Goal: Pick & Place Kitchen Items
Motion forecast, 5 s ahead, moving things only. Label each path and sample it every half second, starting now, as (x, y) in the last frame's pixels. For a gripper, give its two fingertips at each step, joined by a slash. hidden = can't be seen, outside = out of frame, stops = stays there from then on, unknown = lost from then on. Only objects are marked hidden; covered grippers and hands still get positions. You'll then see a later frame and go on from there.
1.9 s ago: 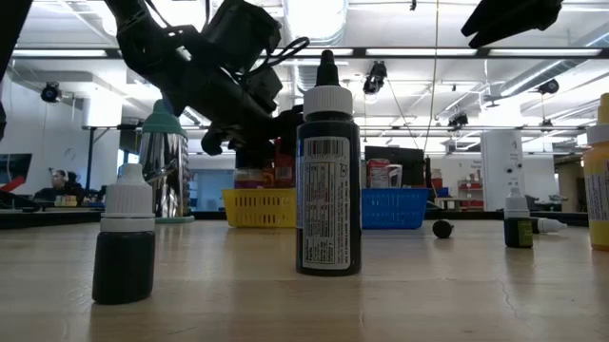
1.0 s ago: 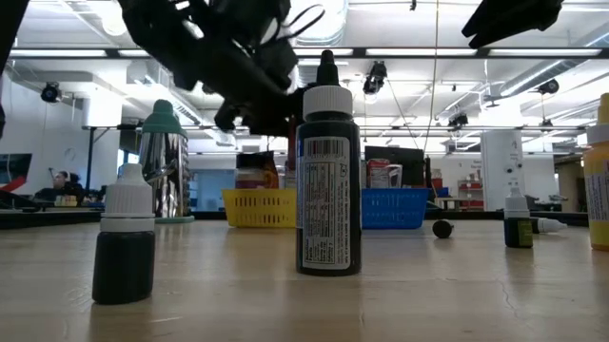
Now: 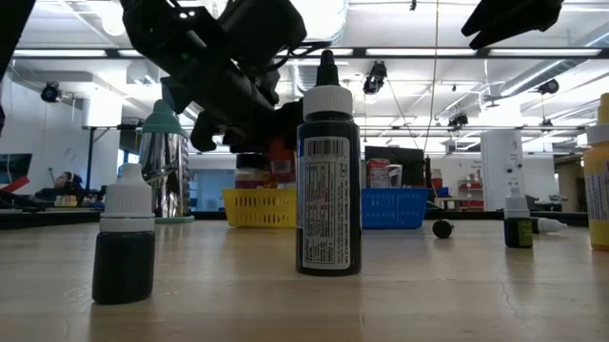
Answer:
red labeled bottle: (282, 156) (290, 176) (291, 188) (288, 193) (287, 196) (287, 196) (287, 197) (286, 197) (286, 197) (286, 197) hidden
robot's left gripper: (275, 146)/(300, 142) (286, 161)/(310, 160) (288, 172)/(312, 171) (286, 180)/(311, 180) (288, 184)/(314, 183) (287, 179)/(318, 177) (296, 165)/(327, 165) (294, 116)/(324, 118) (291, 148)/(288, 156) (300, 181)/(300, 182) (310, 203)/(310, 203)
robot's right gripper: (463, 34)/(470, 47) (465, 41)/(471, 51) (468, 52)/(474, 61) (467, 52)/(475, 62) (467, 52)/(475, 63) (469, 54)/(475, 63) (470, 54)/(476, 63) (471, 55)/(477, 66) (472, 58)/(478, 67) stops

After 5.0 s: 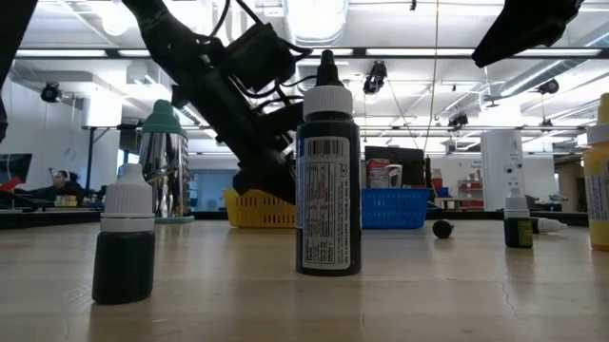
robot's left gripper: (310, 203)/(310, 203) (316, 199)/(316, 199) (325, 193)/(325, 193) (327, 116)/(327, 117) outside outside outside (134, 16)/(134, 16) (132, 45)/(132, 45) stops
robot's right gripper: (473, 60)/(476, 65) (473, 60)/(476, 65) (474, 60)/(476, 64) (469, 55)/(472, 61) (426, 110)/(427, 110) (415, 118)/(415, 118) (424, 53)/(424, 53) (430, 52)/(430, 52) (431, 46)/(431, 46) (430, 45)/(430, 45) (420, 31)/(420, 31)

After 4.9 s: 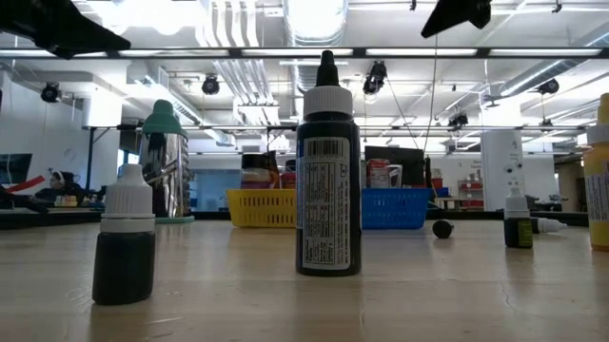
robot's right gripper: (422, 36)/(422, 37) (436, 30)/(436, 30) (439, 50)/(439, 50) (445, 64)/(445, 64) (461, 64)/(462, 71) (469, 47)/(466, 61) (470, 48)/(463, 62) (460, 96)/(453, 106) (483, 76)/(474, 88) (481, 68)/(471, 85) (481, 77)/(473, 92)

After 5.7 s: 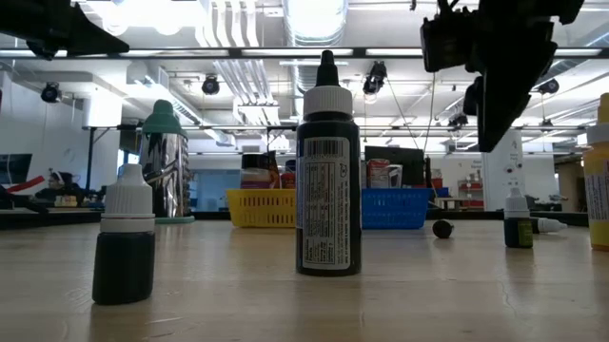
small dark dropper bottle with green label: (518, 219) (518, 219) (518, 219) (518, 219) (518, 219) (517, 219) (517, 219) (502, 197) (449, 149) (411, 138) (404, 155)
robot's right gripper: (489, 138)/(485, 152) (493, 146)/(483, 159) (518, 192)/(507, 196) (520, 199)/(508, 202) (515, 210)/(507, 211) (517, 214)/(511, 215) (516, 213)/(511, 214) (506, 193)/(502, 195) (445, 140)/(444, 143) (404, 132)/(406, 134) (394, 150)/(397, 151)

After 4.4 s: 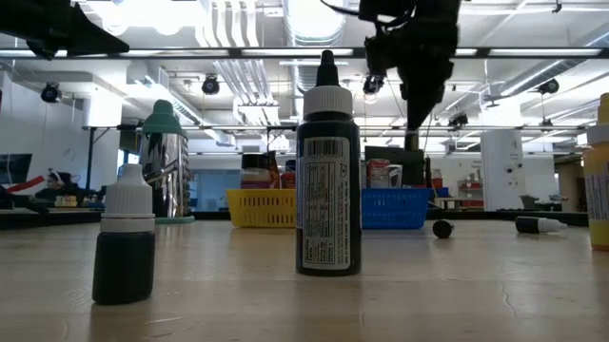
small dark dropper bottle with green label: (412, 135) (405, 152) (399, 169) (399, 183) hidden hidden hidden hidden hidden hidden hidden
robot's right gripper: (410, 130)/(411, 133) (395, 145)/(398, 147) (393, 169)/(397, 170) (394, 174)/(398, 175) (399, 194)/(403, 194) (398, 204)/(403, 204) (394, 202)/(402, 202) (396, 186)/(405, 187) (416, 146)/(419, 147) (425, 111)/(425, 116) (418, 81)/(415, 91)

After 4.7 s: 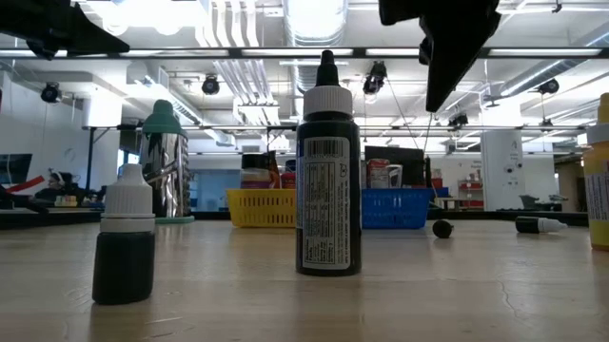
small red dropper bottle: hidden hidden hidden hidden hidden hidden hidden hidden (360, 114) (385, 146) (396, 185)
robot's right gripper: (433, 107)/(431, 112) (394, 54)/(391, 68) (347, 87)/(348, 95) (319, 157)/(322, 162) (301, 191)/(306, 192) (302, 207)/(307, 206) (304, 207)/(306, 206) (300, 170)/(302, 171) (357, 99)/(359, 101) (386, 153)/(389, 154) (396, 182)/(399, 183)

